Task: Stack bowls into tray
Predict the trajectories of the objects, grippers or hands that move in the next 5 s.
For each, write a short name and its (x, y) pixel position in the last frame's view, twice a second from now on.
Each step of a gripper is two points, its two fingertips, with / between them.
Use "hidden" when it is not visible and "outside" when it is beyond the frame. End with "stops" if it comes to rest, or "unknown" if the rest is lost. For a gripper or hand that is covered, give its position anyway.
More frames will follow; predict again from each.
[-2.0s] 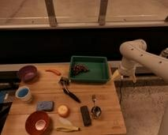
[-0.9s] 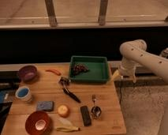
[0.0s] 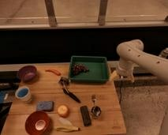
robot's right gripper: (111, 82)/(130, 81) (97, 82)/(115, 78) (79, 86)/(96, 78) (61, 100)/(76, 86) (60, 100)/(76, 87) (58, 101)/(73, 87) (36, 108)/(50, 91) (21, 116)/(35, 97) (22, 116)/(36, 97) (34, 120)/(49, 102) (33, 123)/(49, 107)

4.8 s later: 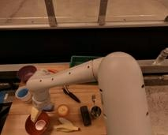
red bowl: (38, 123) (38, 123) (38, 123) (35, 127) (31, 118) (27, 108) (29, 87) (30, 76) (32, 74) (31, 73) (29, 70)
blue sponge: (45, 106) (47, 106) (49, 102) stops
robot's right gripper: (34, 122)/(50, 106) (34, 124)/(50, 110) (41, 123)/(52, 114) (42, 119)/(44, 117) (38, 113)/(39, 112) (33, 100)/(34, 99) (35, 80)/(36, 79) (37, 68)/(38, 68) (37, 69)/(38, 68) (38, 68)/(39, 67) (35, 63)/(35, 62)

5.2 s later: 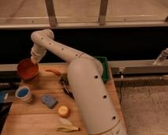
red bowl: (28, 69) (25, 71) (24, 71) (22, 71) (22, 71) (26, 71) stops
robot's right gripper: (34, 64)/(35, 63) (31, 66)/(32, 66) (28, 66)/(29, 66) (26, 68)/(30, 65) (24, 69)/(32, 63) (24, 69)/(32, 63) (24, 69)/(32, 63) (24, 69)/(32, 64) (25, 69)/(32, 63) (24, 68)/(31, 60) (26, 68)/(33, 61)

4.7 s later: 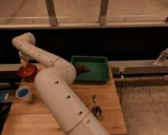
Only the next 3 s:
robot's right gripper: (24, 68)/(31, 60) (27, 69)/(34, 62) (27, 69)/(34, 62) (27, 69)/(34, 62) (27, 69)/(34, 62) (28, 71)/(35, 64) (32, 76)/(39, 69)

